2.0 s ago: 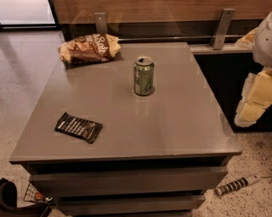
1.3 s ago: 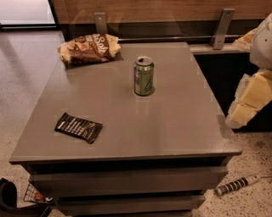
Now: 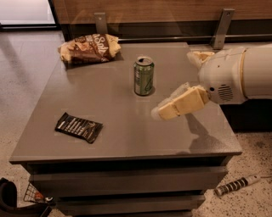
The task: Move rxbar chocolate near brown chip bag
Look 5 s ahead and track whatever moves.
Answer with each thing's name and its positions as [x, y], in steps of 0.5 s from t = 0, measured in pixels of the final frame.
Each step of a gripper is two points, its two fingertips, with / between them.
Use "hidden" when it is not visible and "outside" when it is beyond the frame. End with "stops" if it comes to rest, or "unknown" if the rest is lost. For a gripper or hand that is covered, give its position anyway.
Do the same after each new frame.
robot gripper with yellow fingers: [155, 114]/[189, 55] [142, 120]/[179, 62] [139, 121]/[176, 65] [122, 125]/[158, 70] [106, 128]/[142, 74] [91, 133]/[127, 78] [79, 144]/[116, 87] [72, 148]/[110, 91] [66, 151]/[104, 95] [62, 154]/[100, 99] [61, 156]/[100, 103]

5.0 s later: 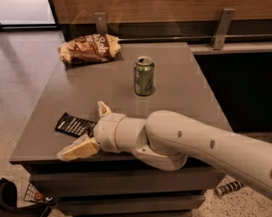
black RXBAR chocolate bar: [79, 128] [78, 128] [75, 128] [76, 127] [77, 125] [83, 116] [99, 90] [111, 73] [119, 48] [124, 23] [128, 16]
robot gripper with yellow fingers: [61, 156]/[100, 103] [60, 148]/[90, 109] [65, 134]/[78, 117] [66, 132]/[79, 116] [67, 131]/[79, 114] [73, 121]/[84, 105] [89, 96]/[99, 79] [101, 79]/[111, 62] [109, 52]/[118, 37] [114, 26]/[122, 11] [119, 18]/[126, 4]

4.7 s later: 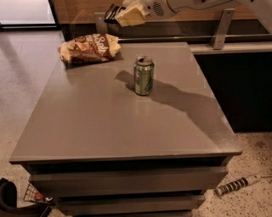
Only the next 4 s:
black RXBAR chocolate bar: [126, 16] [128, 16] [136, 20] [145, 25] [147, 33] [140, 39] [132, 46] [132, 51] [136, 64]
robot gripper with yellow fingers: [117, 18]/[125, 3] [119, 18]/[126, 4] [129, 21]/[135, 8] [138, 26]/[144, 15] [141, 34]/[147, 24] [133, 41]/[140, 32] [126, 48]/[133, 40] [125, 50]/[133, 39] [122, 53]/[136, 37]

